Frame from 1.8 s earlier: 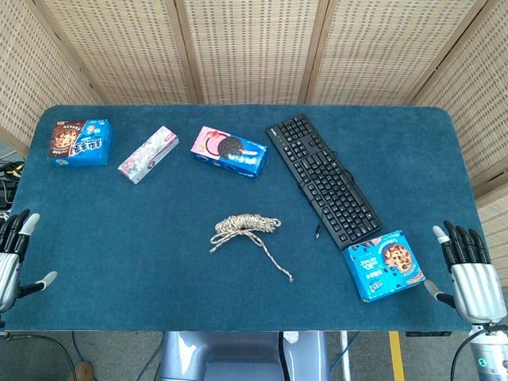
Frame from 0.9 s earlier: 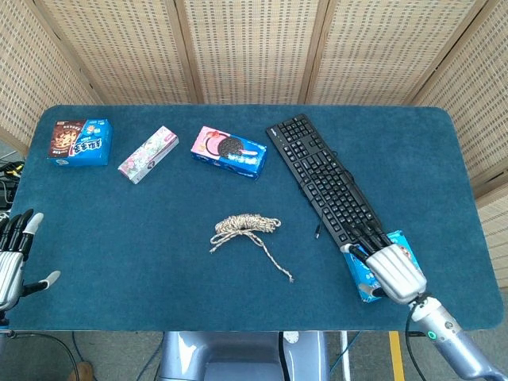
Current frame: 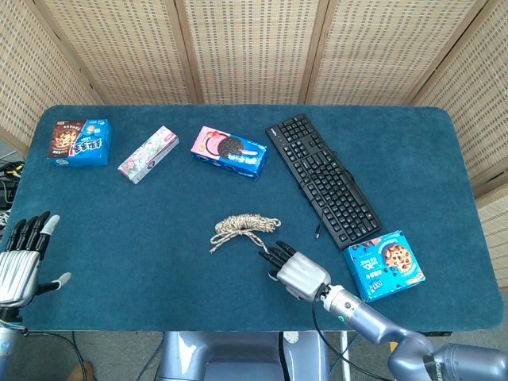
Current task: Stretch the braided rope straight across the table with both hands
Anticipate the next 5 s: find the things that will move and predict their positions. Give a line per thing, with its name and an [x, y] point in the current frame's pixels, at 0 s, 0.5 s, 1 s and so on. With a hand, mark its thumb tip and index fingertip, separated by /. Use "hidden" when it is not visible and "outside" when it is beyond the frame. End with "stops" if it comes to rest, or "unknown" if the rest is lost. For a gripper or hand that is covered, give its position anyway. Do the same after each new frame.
left robot hand: [70, 274]/[59, 216] [71, 274]/[59, 216] [70, 273]/[58, 215] [69, 273]/[58, 215] [69, 272]/[57, 214] [71, 273]/[60, 215] [73, 273]/[62, 216] [80, 272]/[73, 215] [129, 259]/[133, 228] [176, 252]/[183, 233] [190, 253]/[194, 238]
right robot hand: [284, 283]/[271, 276] [279, 275]/[275, 273] [292, 261]/[289, 257] [296, 261]/[291, 252] [299, 260]/[293, 248] [299, 257]/[296, 250] [298, 255]/[295, 252] [296, 251]/[294, 247] [298, 244]/[296, 241] stops

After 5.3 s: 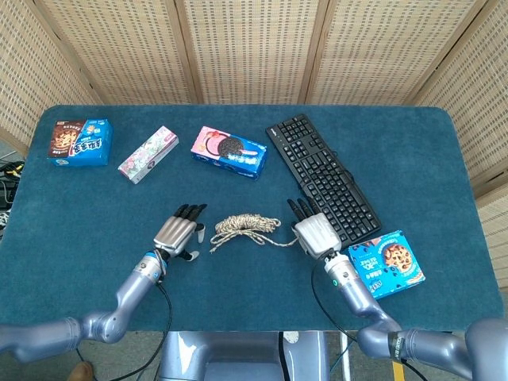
beige braided rope: [248, 228] [248, 228] [248, 228] [248, 228] [249, 228] [249, 228] [248, 228] [242, 228] [238, 224] [229, 226] [229, 228]
left robot hand: [198, 253]/[201, 241] [206, 252]/[209, 243] [214, 254]/[216, 246] [214, 254]/[216, 248] [215, 253]/[216, 249] [215, 252]/[217, 249] [212, 250]/[214, 247] [188, 237]/[190, 234] [140, 218]/[142, 215] [112, 212]/[113, 210] [109, 222]/[104, 169]
right robot hand: [299, 240]/[297, 237] [298, 242]/[296, 239] [301, 242]/[298, 239] [301, 242]/[298, 239] [301, 242]/[299, 239] [302, 242]/[299, 239] [302, 241]/[300, 238] [311, 234]/[308, 231] [334, 226]/[332, 223] [353, 225]/[351, 221] [356, 238]/[345, 189]

